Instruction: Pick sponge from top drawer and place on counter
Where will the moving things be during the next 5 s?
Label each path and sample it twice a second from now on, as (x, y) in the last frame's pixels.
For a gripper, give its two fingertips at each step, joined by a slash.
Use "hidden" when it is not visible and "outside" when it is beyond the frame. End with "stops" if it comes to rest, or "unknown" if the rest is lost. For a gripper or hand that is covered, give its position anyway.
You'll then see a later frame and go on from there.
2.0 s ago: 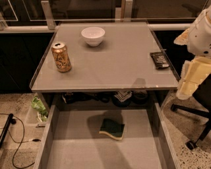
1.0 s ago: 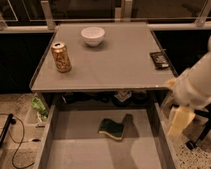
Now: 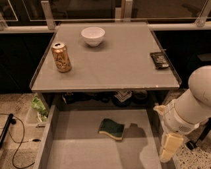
green and yellow sponge: (112, 129) (112, 129) (112, 129) (112, 129) (112, 129) (112, 129) (112, 129) (112, 129) (112, 128) (114, 127) (116, 125)
robot gripper: (154, 109)/(163, 160) (146, 111)/(153, 159) (141, 110)/(144, 155) (135, 111)/(137, 156) (127, 112)/(127, 154) (126, 112)/(122, 152) (123, 113)/(115, 150) (119, 115)/(113, 148) (115, 120)/(111, 139) (117, 119)/(113, 137) (119, 118)/(116, 135)

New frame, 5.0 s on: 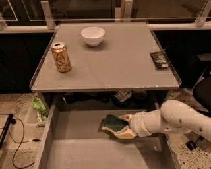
green and yellow sponge: (116, 125) (124, 117) (133, 107) (131, 104) (117, 86) (99, 64) (94, 58) (103, 47) (107, 43) (110, 45) (114, 54)
robot gripper: (119, 118)/(116, 135) (127, 108)/(124, 128) (135, 96)/(135, 121) (132, 93)/(132, 118) (119, 74)/(119, 99) (100, 52)/(102, 77) (96, 46)/(98, 71) (105, 37)/(106, 59) (110, 33)/(110, 53) (112, 35)/(113, 54) (117, 44)/(117, 61)

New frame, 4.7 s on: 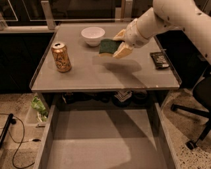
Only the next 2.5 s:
green and yellow sponge: (111, 48) (115, 55) (116, 57) (115, 58) (116, 62) (116, 64)
robot gripper: (113, 39)/(114, 56) (117, 45)/(117, 62) (118, 48)/(118, 64) (117, 49)/(118, 66) (119, 45)/(120, 71) (120, 40)/(122, 75)

